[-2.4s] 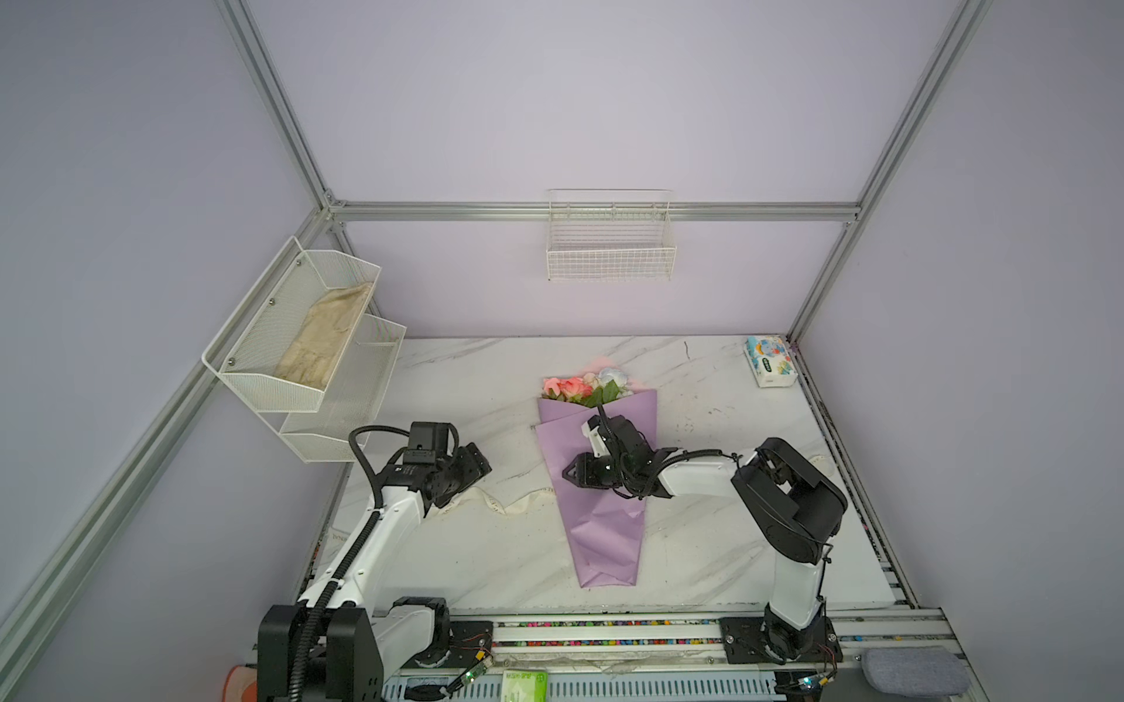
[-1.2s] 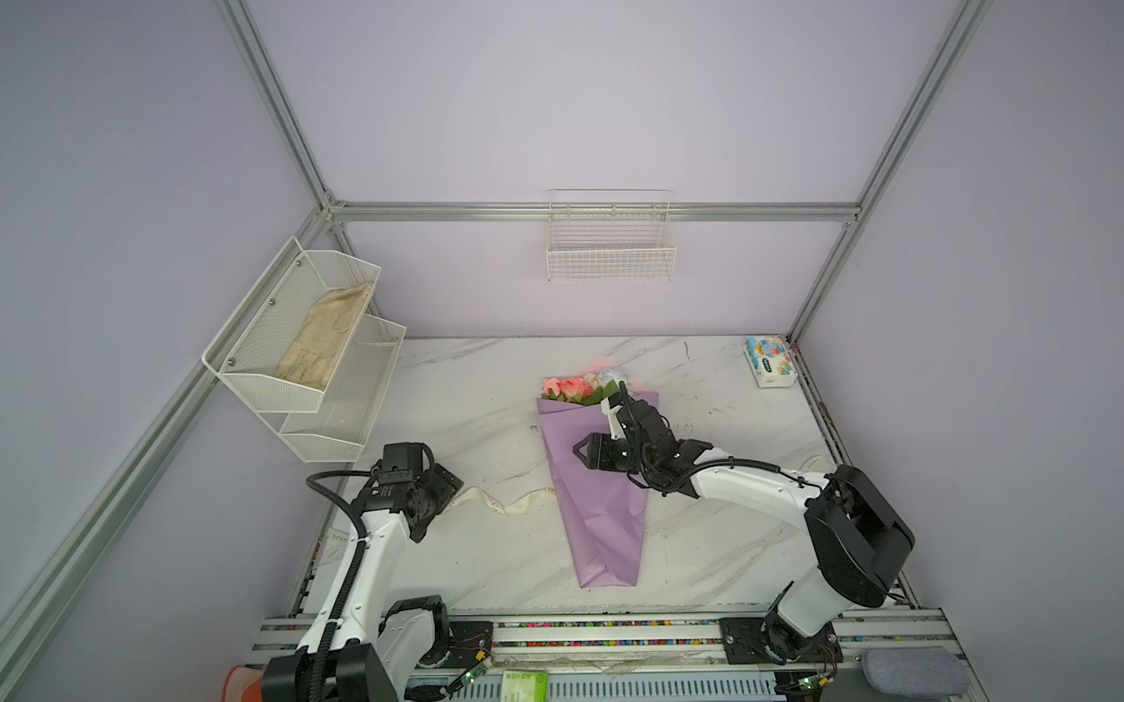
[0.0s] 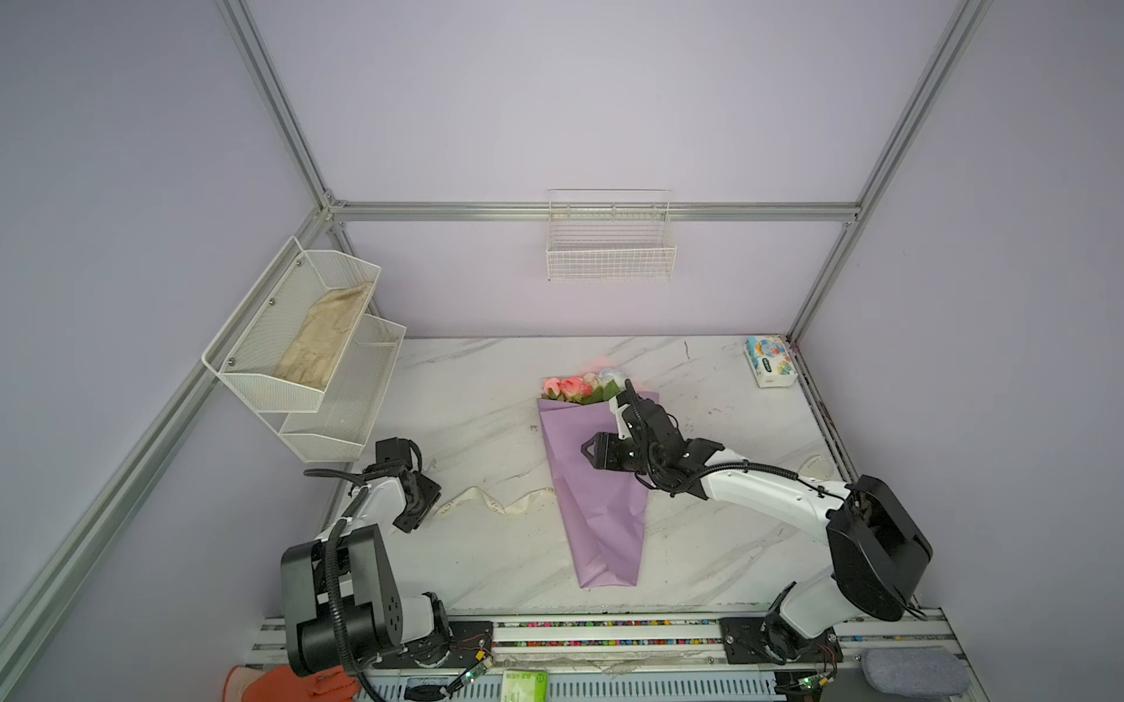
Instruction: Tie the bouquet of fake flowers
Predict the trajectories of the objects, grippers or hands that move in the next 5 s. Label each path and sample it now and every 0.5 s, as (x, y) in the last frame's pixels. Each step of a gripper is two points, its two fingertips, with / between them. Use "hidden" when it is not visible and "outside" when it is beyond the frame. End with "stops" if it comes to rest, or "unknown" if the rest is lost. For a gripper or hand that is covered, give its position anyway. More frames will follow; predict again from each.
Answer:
cream ribbon: (615, 486) (615, 486) (622, 486) (622, 483) (622, 481) (622, 481) (622, 479) (617, 475) (551, 467) (553, 470) (569, 470)
robot's left gripper: (422, 516)/(432, 502) (437, 498)/(438, 497) (457, 466)/(457, 466) (461, 436)/(462, 436) (470, 419)/(470, 419) (469, 415)/(470, 415) (471, 416)/(472, 415) (470, 415)/(471, 415) (481, 416)/(482, 416) (491, 424)/(492, 424) (569, 441)/(570, 441)
robot's right gripper: (582, 449)/(601, 451) (606, 439)/(626, 442) (746, 422)/(764, 438) (788, 459)/(806, 479) (783, 462)/(800, 486) (781, 458)/(793, 478) (790, 466)/(791, 466) (769, 416)/(769, 416) (549, 430)/(550, 430) (536, 454)/(536, 454) (585, 465)/(600, 459)

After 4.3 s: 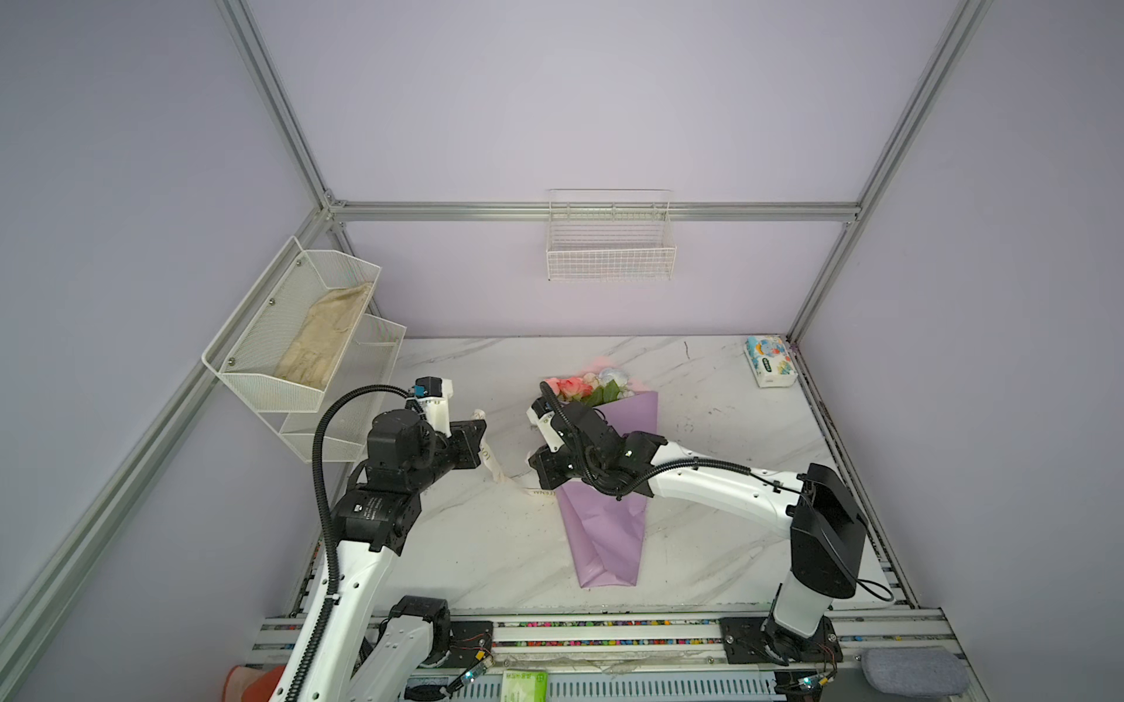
cream ribbon: (548, 470) (564, 470) (577, 466) (579, 464) (584, 460) (592, 453) (601, 445) (599, 447) (592, 442) (576, 443) (575, 448)
robot's left gripper: (485, 424)/(485, 423) (536, 430)/(536, 431) (604, 433)/(604, 433) (613, 429)/(613, 430) (609, 431)/(609, 432) (595, 409)/(598, 413) (530, 402)/(559, 405) (551, 454)/(576, 447) (567, 449)/(574, 447) stops
robot's right gripper: (529, 463)/(530, 463) (570, 461)/(575, 459) (620, 438)/(640, 430) (597, 455)/(613, 436) (568, 449)/(581, 427) (588, 423)/(588, 422) (628, 404)/(628, 404) (625, 413)/(625, 413) (599, 404)/(599, 404) (549, 402)/(550, 402) (553, 401)/(553, 401)

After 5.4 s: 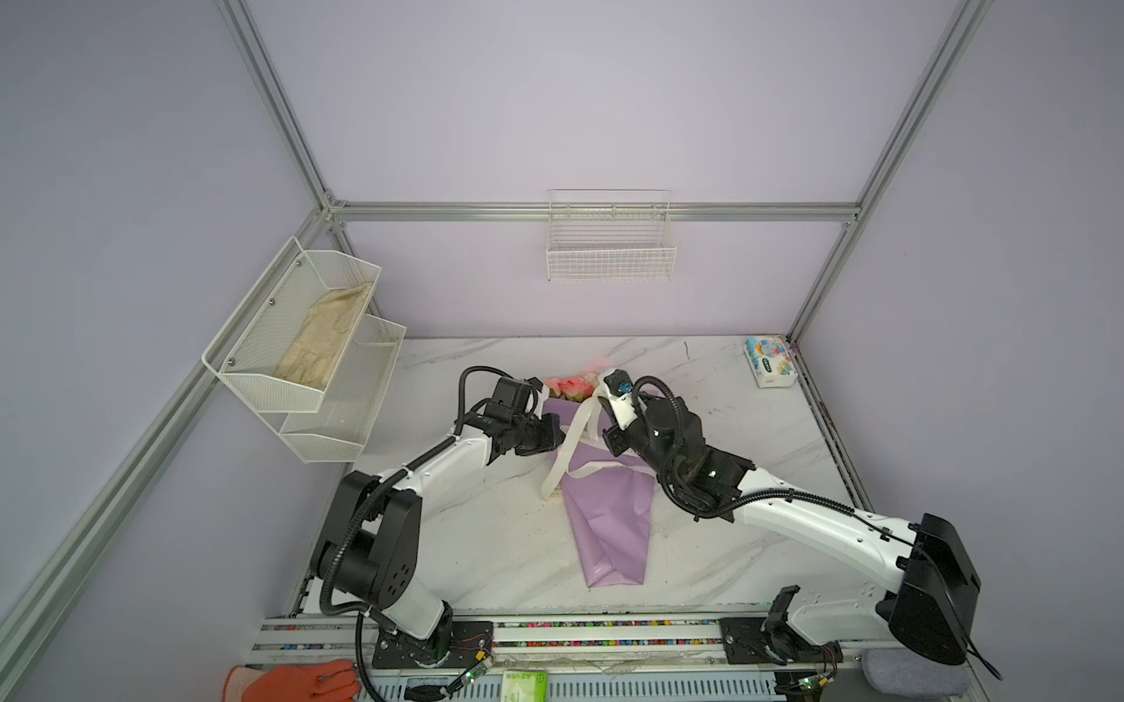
robot's left gripper: (565, 438)/(565, 438) (560, 419)/(561, 419) (562, 421)/(563, 421) (564, 416)/(565, 416) (559, 410)/(559, 410) (558, 410)/(559, 410) (558, 412)/(559, 412) (561, 416)/(562, 416) (563, 408)/(563, 408) stops
robot's right gripper: (601, 397)/(601, 397) (612, 404)/(612, 404) (603, 457)/(604, 456) (601, 464)/(602, 463) (597, 474)/(599, 473) (602, 464)/(612, 459) (598, 472)/(603, 469) (598, 466)/(604, 465) (592, 483)/(597, 482) (602, 475)/(614, 473) (591, 461)/(604, 459)

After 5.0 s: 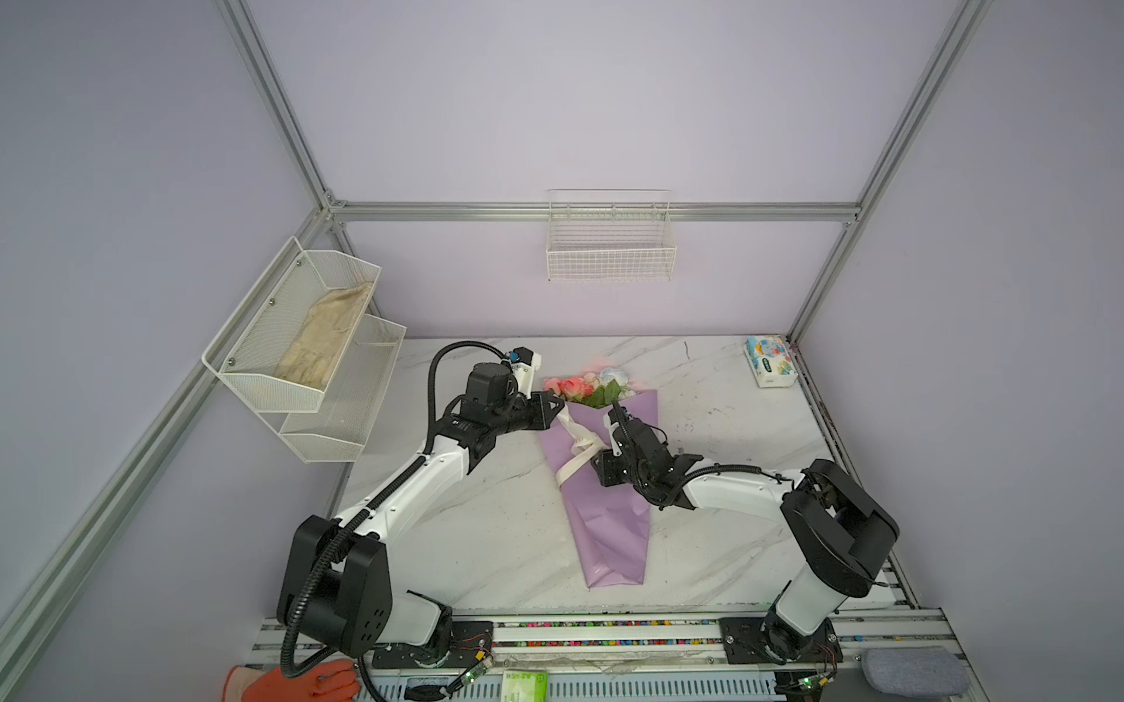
cream ribbon: (585, 456) (586, 455) (594, 460) (602, 462) (609, 465) (599, 465) (592, 465) (592, 466) (592, 467) (588, 469) (583, 472)
robot's left gripper: (563, 403)/(564, 403) (563, 404)/(563, 404) (555, 406)/(555, 406) (535, 429)/(535, 429) (534, 440)/(534, 440) (539, 443)/(539, 443) (541, 441)/(541, 441) (545, 437)/(545, 436) (546, 440)/(546, 440) (509, 457)/(510, 457) (477, 484)/(478, 484)
robot's right gripper: (591, 461)/(604, 459) (596, 466)/(597, 466) (608, 473)/(608, 473) (700, 450)/(701, 451) (738, 446)/(740, 446) (686, 453)/(702, 466) (644, 459)/(656, 476) (653, 458)/(654, 459) (658, 454)/(658, 455) (682, 434)/(682, 434) (700, 442)/(700, 442)

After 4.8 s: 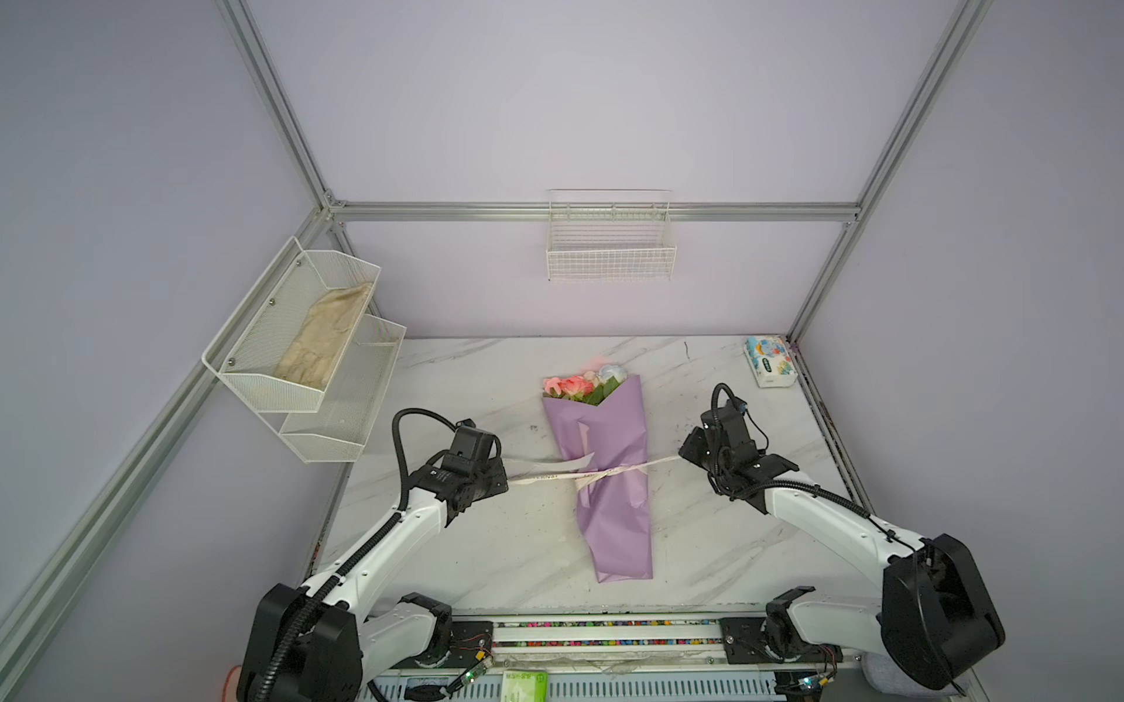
robot's left gripper: (491, 478)/(491, 478) (453, 486)/(454, 486) (426, 494)/(426, 494) (410, 508)/(410, 507) (424, 484)/(446, 466) (550, 467)/(573, 481) (578, 467)/(594, 485) (575, 464)/(576, 464) (534, 450)/(534, 450) (525, 461)/(525, 461) (513, 464)/(513, 463)
robot's right gripper: (694, 441)/(694, 441) (713, 439)/(714, 440) (727, 433)/(728, 433) (740, 433)/(740, 433) (717, 426)/(718, 427) (713, 425)/(713, 425) (713, 428)/(714, 428) (724, 429)/(725, 429) (725, 433)/(726, 434) (743, 442)/(744, 442) (732, 424)/(732, 424)

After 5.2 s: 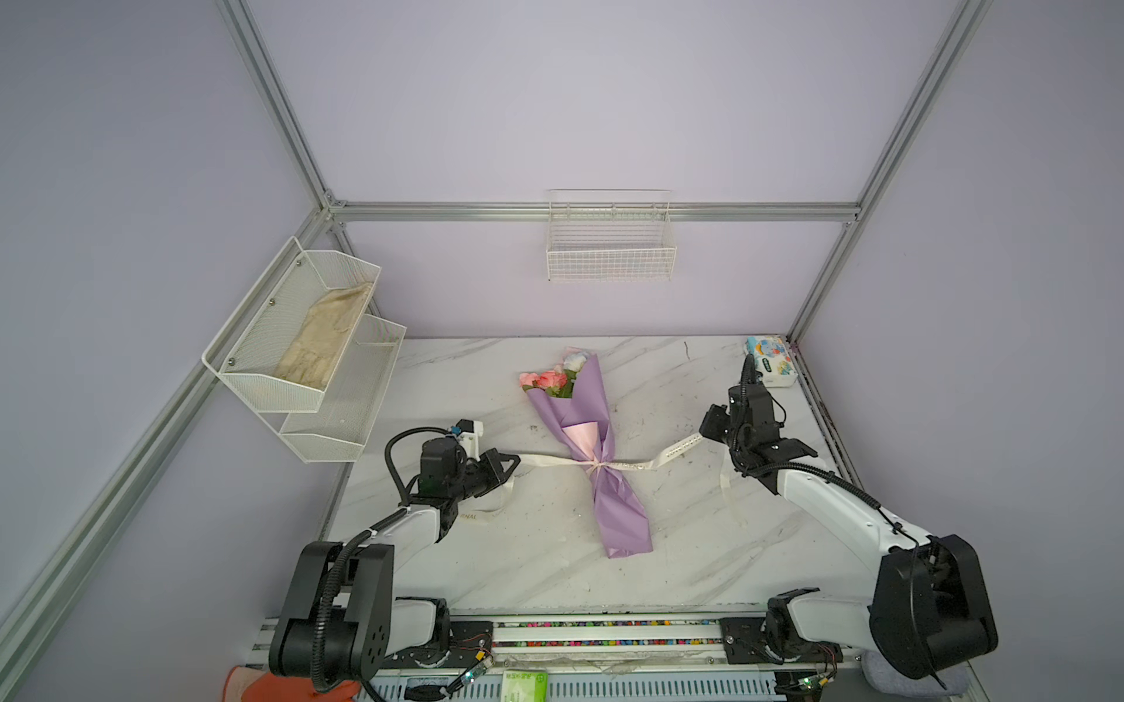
robot's left gripper: (519, 460)/(519, 459) (537, 465)/(539, 465) (529, 473)/(547, 475) (537, 489)/(553, 493) (547, 494)/(547, 494) (545, 455)/(556, 460) (538, 493)/(553, 498) (546, 509)/(548, 509) (546, 465)/(547, 465) (557, 459)/(558, 459) (515, 478)/(516, 479)
robot's right gripper: (713, 413)/(714, 413) (697, 421)/(700, 422) (688, 421)/(689, 421) (686, 422)/(686, 422) (685, 425)/(686, 425) (683, 423)/(685, 423) (682, 425)/(684, 426) (682, 426)/(684, 427) (678, 434)/(692, 440) (659, 418)/(671, 427) (629, 426)/(640, 433)

